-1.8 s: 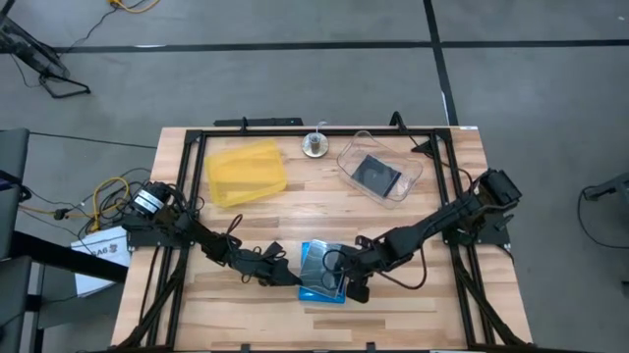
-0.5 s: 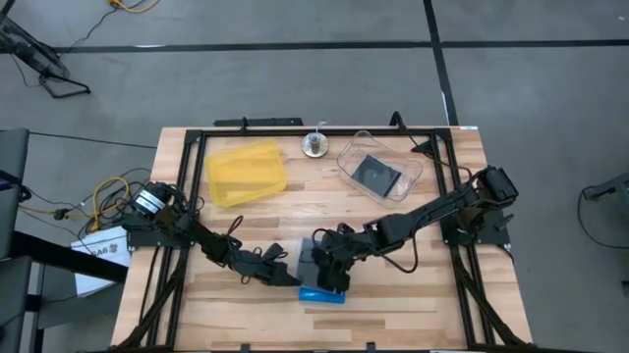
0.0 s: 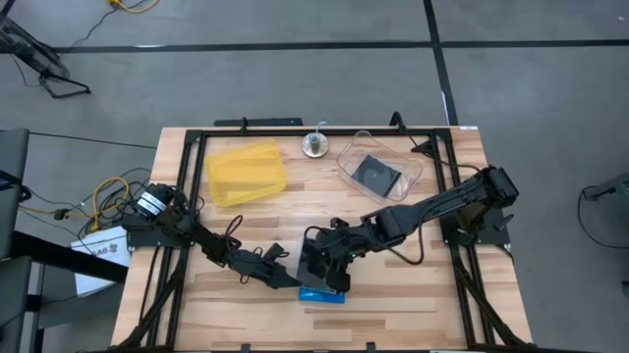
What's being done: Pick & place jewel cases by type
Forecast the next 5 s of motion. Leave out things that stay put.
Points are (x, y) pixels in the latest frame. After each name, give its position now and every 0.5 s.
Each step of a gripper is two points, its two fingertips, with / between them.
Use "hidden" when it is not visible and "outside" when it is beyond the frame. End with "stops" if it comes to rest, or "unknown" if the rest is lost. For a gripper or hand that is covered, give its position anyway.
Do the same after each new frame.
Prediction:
black jewel case: (318, 265) (323, 260) (313, 210) (276, 179) (257, 151) (258, 144) (263, 143) (271, 148) (283, 160) (289, 162) (291, 159)
robot's left gripper: (300, 284)/(301, 284) (305, 279)/(305, 280) (296, 234)/(296, 235) (263, 202)/(263, 203) (244, 171)/(245, 173) (237, 156)/(238, 158) (247, 168)/(248, 168) (261, 181)/(261, 182) (272, 193)/(272, 194) (274, 192)/(273, 193) (275, 184)/(274, 187)
robot's right gripper: (319, 263)/(319, 263) (333, 238)/(333, 238) (340, 196)/(340, 196) (332, 179)/(332, 179) (332, 176)/(332, 176) (333, 176)/(333, 176) (321, 172)/(321, 172) (312, 165)/(315, 158) (304, 173)/(307, 162) (302, 170)/(302, 168) (302, 170)/(302, 170)

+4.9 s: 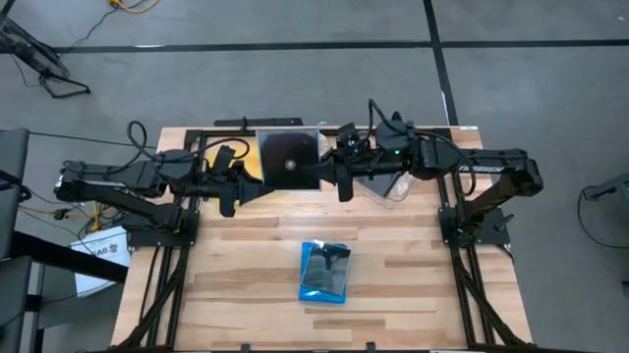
black jewel case: (290, 160) (295, 158) (299, 147) (311, 112) (328, 97) (330, 137) (328, 176) (378, 155) (378, 160) (378, 166) (378, 171)
robot's left gripper: (274, 185)/(274, 187) (275, 183)/(273, 191) (261, 190)/(266, 198) (259, 185)/(265, 193) (258, 183)/(266, 191) (258, 181)/(266, 189) (257, 181)/(265, 190) (256, 178)/(264, 187) stops
robot's right gripper: (302, 169)/(302, 168) (304, 172)/(304, 172) (315, 161)/(316, 160) (316, 119)/(316, 118) (337, 110)/(337, 109) (342, 143)/(341, 143) (340, 180)/(341, 179) (388, 163)/(389, 163) (389, 169)/(389, 168) (385, 163)/(386, 162) (387, 170)/(388, 168)

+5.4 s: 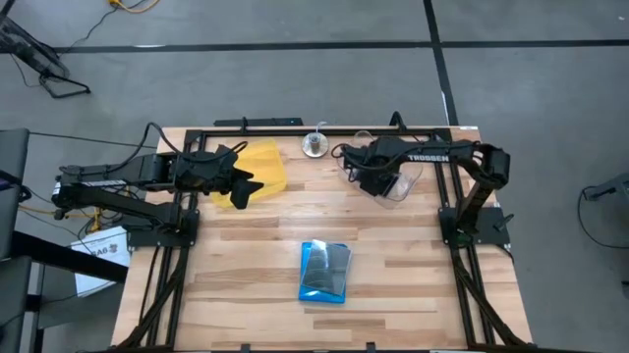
robot's left gripper: (255, 176)/(263, 185) (255, 176)/(263, 185) (255, 176)/(263, 185) (253, 177)/(262, 186) (259, 187)/(269, 196) (286, 227)/(293, 237) (293, 241)/(301, 250) (303, 253)/(312, 261) stops
robot's right gripper: (384, 169)/(385, 167) (381, 175)/(387, 166) (370, 188)/(380, 176) (366, 188)/(376, 177) (368, 181)/(381, 174) (373, 235)/(384, 226) (359, 258)/(367, 253) (359, 247)/(367, 245) (359, 247)/(366, 245) (347, 253)/(354, 252) (339, 255)/(344, 256)

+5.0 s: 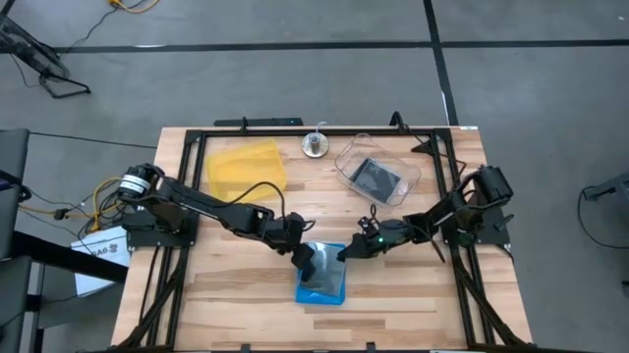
black jewel case: (322, 269) (321, 271) (313, 262) (306, 254) (289, 228) (291, 189) (306, 131) (312, 109) (307, 140) (304, 164) (319, 161)
robot's left gripper: (300, 250)/(310, 258) (299, 256)/(309, 264) (305, 238)/(314, 245) (291, 192)/(298, 197) (275, 172)/(280, 177) (258, 154)/(264, 157) (257, 155)/(264, 159) (260, 158)/(268, 162) (260, 162)/(269, 166) (255, 188)/(262, 195) (253, 187)/(261, 194)
robot's right gripper: (339, 255)/(344, 256) (341, 256)/(342, 256) (339, 255)/(340, 255) (329, 241)/(329, 241) (312, 214)/(311, 214) (316, 191)/(316, 190) (337, 136)/(338, 134) (345, 117)/(346, 115) (336, 140)/(337, 140) (332, 158)/(332, 158) (340, 152)/(338, 152)

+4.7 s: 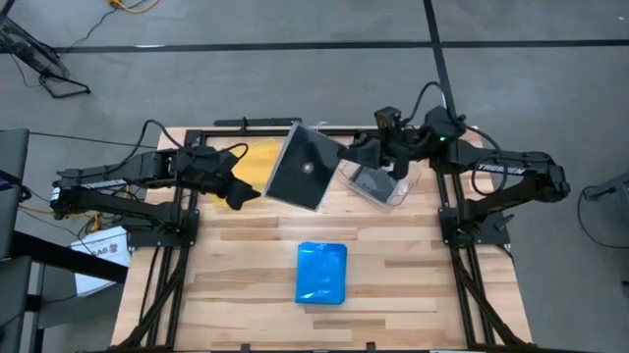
black jewel case: (305, 167) (328, 156) (352, 146) (385, 131) (389, 164) (382, 157) (381, 153) (380, 161) (368, 161) (356, 159) (345, 155)
robot's left gripper: (253, 188)/(260, 194) (253, 187)/(261, 194) (252, 184)/(261, 191) (250, 175)/(260, 182) (248, 167)/(259, 175) (249, 167)/(259, 176) (250, 168)/(260, 177) (250, 168)/(260, 176) (264, 166)/(272, 177) (304, 165)/(308, 179) (305, 151)/(307, 163)
robot's right gripper: (339, 153)/(338, 152) (335, 164)/(335, 163) (368, 147)/(369, 146) (398, 141)/(400, 141) (402, 170)/(403, 170) (395, 163)/(397, 164) (387, 156)/(389, 155) (390, 156)/(390, 154) (379, 158)/(380, 156) (375, 140)/(376, 139) (369, 142)/(370, 141)

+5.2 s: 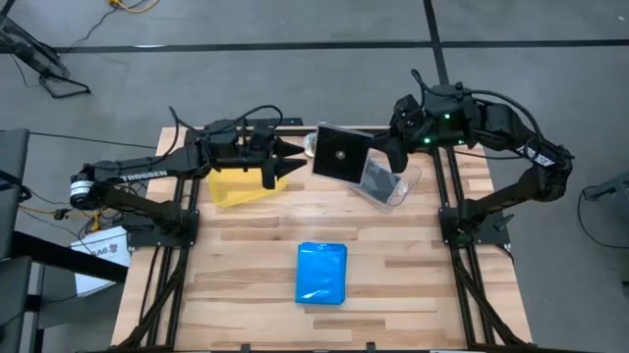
black jewel case: (341, 154) (325, 157) (321, 157) (321, 155) (325, 145) (339, 131) (358, 155) (374, 178) (375, 181) (375, 179) (371, 171)
robot's left gripper: (305, 151)/(306, 162) (311, 156)/(308, 168) (314, 164)/(313, 169) (313, 166)/(313, 166) (311, 166)/(311, 166) (320, 131)/(320, 131) (346, 155)/(346, 156) (363, 177)/(362, 178) (365, 180)/(364, 181) (361, 184)/(359, 188) (359, 176)/(357, 188)
robot's right gripper: (365, 143)/(366, 142) (352, 146)/(353, 145) (348, 148)/(348, 146) (351, 154)/(353, 149) (378, 172)/(383, 164) (382, 168)/(387, 161) (398, 156)/(404, 150) (401, 142)/(407, 136) stops

